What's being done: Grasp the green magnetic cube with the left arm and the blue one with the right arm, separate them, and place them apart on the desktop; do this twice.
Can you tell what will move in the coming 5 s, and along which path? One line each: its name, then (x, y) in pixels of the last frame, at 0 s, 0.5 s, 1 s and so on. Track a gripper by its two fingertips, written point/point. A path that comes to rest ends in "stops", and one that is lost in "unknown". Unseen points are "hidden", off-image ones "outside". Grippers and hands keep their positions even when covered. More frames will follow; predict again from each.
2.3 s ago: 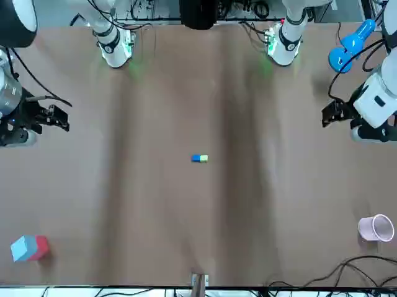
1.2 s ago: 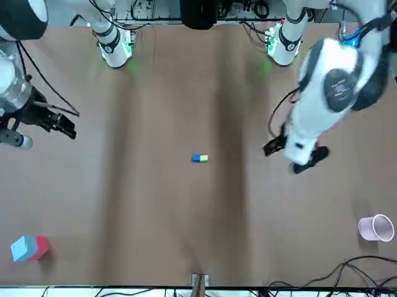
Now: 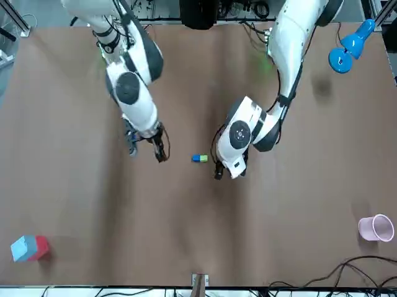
green magnetic cube: (205, 158) (205, 158) (205, 158) (205, 158) hidden hidden hidden hidden hidden hidden (236, 184)
left gripper: (162, 161)/(164, 154) (181, 163)/(182, 155) (187, 168)/(189, 156) (192, 166)/(195, 155) (194, 164)/(195, 155) (195, 163)/(196, 155) (195, 162)/(196, 156) (195, 162)/(197, 156) (196, 161)/(197, 155) (193, 162)/(194, 156) (190, 161)/(192, 154)
right gripper: (218, 179)/(218, 167) (210, 178)/(210, 165) (211, 173)/(210, 160) (209, 168)/(208, 157) (208, 166)/(208, 156) (208, 164)/(207, 156) (207, 163)/(207, 156) (207, 163)/(207, 156) (207, 163)/(207, 156) (209, 165)/(209, 158) (229, 182)/(229, 175)

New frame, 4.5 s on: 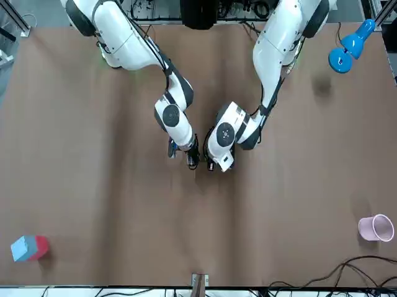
green magnetic cube: hidden (236, 184) (241, 204) (240, 220) (237, 222) stops
right gripper: (209, 165)/(209, 158) (229, 182)/(229, 175) (242, 209)/(243, 201) (243, 230)/(244, 217) (238, 216)/(239, 202) (221, 188)/(220, 175) (207, 174)/(206, 162) (201, 168)/(200, 157) (198, 163)/(198, 154) (197, 161)/(197, 154) (206, 160)/(206, 152)

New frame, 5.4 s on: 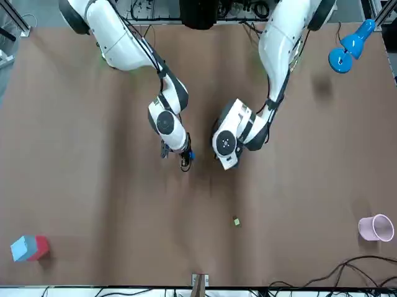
left gripper: (187, 160)/(189, 152) (187, 165)/(190, 153) (172, 170)/(174, 158) (162, 175)/(165, 163) (155, 176)/(159, 165) stops
right gripper: (217, 157)/(217, 150) (226, 127)/(226, 121) (236, 75)/(239, 70) (238, 79)/(241, 69) (217, 133)/(218, 122) (202, 164)/(201, 150) (195, 171)/(194, 156) (196, 168)/(195, 154) (195, 166)/(195, 153) (195, 164)/(194, 153) (192, 160)/(193, 153)

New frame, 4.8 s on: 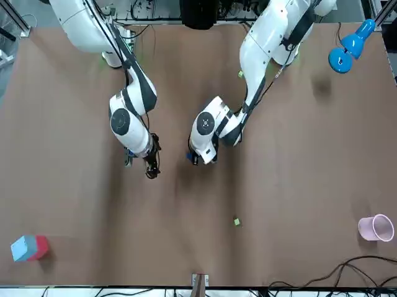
blue magnetic cube: hidden hidden hidden (191, 158) hidden hidden hidden hidden hidden hidden (174, 143)
left gripper: (153, 176)/(157, 166) (153, 176)/(157, 166) (154, 176)/(158, 165) (167, 166)/(171, 155) (174, 163)/(177, 154) (180, 161)/(182, 153) (183, 155)/(185, 149) (180, 145)/(183, 140) (177, 135)/(181, 130) (172, 118)/(177, 114) (163, 90)/(170, 88)
right gripper: (193, 161)/(194, 153) (192, 159)/(192, 152) (192, 160)/(193, 153) (192, 162)/(193, 155) (192, 162)/(193, 154) (192, 161)/(192, 154) (192, 160)/(192, 153) (191, 159)/(192, 152) (191, 158)/(191, 151) (186, 155)/(187, 148) (176, 147)/(176, 140)

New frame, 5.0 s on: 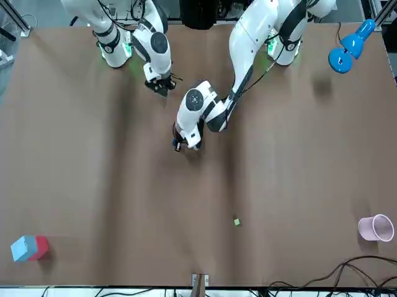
left gripper: (163, 90)/(170, 88) (160, 88)/(168, 85) (162, 91)/(174, 87) (170, 114)/(182, 110) (172, 129)/(184, 126) (171, 140)/(182, 136) (170, 147)/(180, 143) (171, 148)/(179, 145) (171, 152)/(177, 149) (170, 174)/(177, 170) (170, 195)/(177, 192)
right gripper: (176, 147)/(176, 140) (183, 162)/(183, 147) (211, 177)/(212, 163) (252, 168)/(250, 158) (279, 156)/(276, 146) (297, 143)/(295, 131) (307, 136)/(305, 123) (306, 139)/(304, 126) (315, 132)/(313, 119) (321, 127)/(320, 113) (328, 121)/(327, 108)

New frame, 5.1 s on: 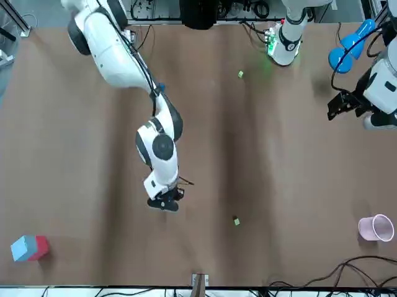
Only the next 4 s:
left gripper: (170, 199)/(177, 196) (159, 217)/(166, 213) (153, 225)/(160, 222) (145, 226)/(154, 222) (127, 195)/(134, 189) (96, 134)/(97, 119) (75, 123)/(75, 108) (63, 117)/(61, 103) (62, 119)/(60, 104)

